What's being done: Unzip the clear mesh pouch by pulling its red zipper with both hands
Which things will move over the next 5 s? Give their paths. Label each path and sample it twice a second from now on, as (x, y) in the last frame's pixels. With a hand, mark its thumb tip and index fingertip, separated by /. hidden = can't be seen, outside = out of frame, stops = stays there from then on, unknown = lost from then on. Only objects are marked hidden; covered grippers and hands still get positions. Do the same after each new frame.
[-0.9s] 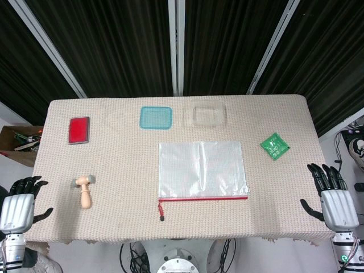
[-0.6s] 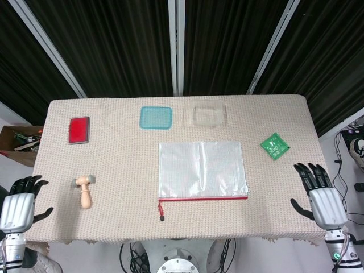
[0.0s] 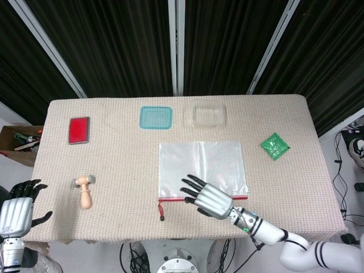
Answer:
clear mesh pouch with red zipper: (202, 171) (202, 171) (202, 171) (202, 171) (201, 172) (197, 173) (194, 174) stops
left robot hand: (52, 212)/(47, 186) (47, 214)/(42, 188) (46, 213)/(40, 188) (46, 213)/(41, 187) (61, 208)/(57, 182) (100, 196)/(101, 171) (130, 195)/(134, 167) (144, 198)/(149, 172) (150, 198)/(155, 175) (152, 196)/(156, 180) (154, 194)/(155, 185)
right robot hand: (198, 209)/(185, 199) (161, 217)/(151, 209) (159, 218)/(149, 212) (157, 217)/(148, 213) (155, 214)/(147, 209) (150, 205)/(143, 200) (148, 200)/(141, 194) (148, 199)/(141, 193) (149, 199)/(142, 192) (150, 197)/(142, 191) (150, 195)/(143, 189)

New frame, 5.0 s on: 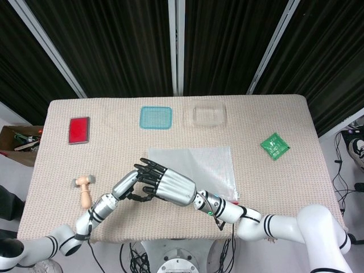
clear mesh pouch with red zipper: (192, 175) (191, 175) (190, 174) (189, 174) (190, 174) (190, 173) (186, 172) (181, 171) (176, 169) (174, 164) (176, 164)
left robot hand: (154, 194)/(155, 185) (154, 193)/(154, 186) (155, 193)/(154, 187) (152, 191)/(150, 187) (149, 189)/(147, 185) (148, 188)/(145, 184) (144, 183)/(142, 179) (139, 177)/(137, 172) (132, 170)/(130, 165) (127, 165)/(125, 160) (129, 167)/(130, 161)
right robot hand: (150, 195)/(143, 189) (150, 195)/(142, 189) (152, 194)/(145, 188) (162, 196)/(157, 191) (167, 195)/(162, 190) (171, 192)/(167, 187) (180, 189)/(176, 183) (190, 189)/(187, 184) (206, 195)/(202, 188) (227, 198)/(225, 192) (234, 197)/(232, 191)

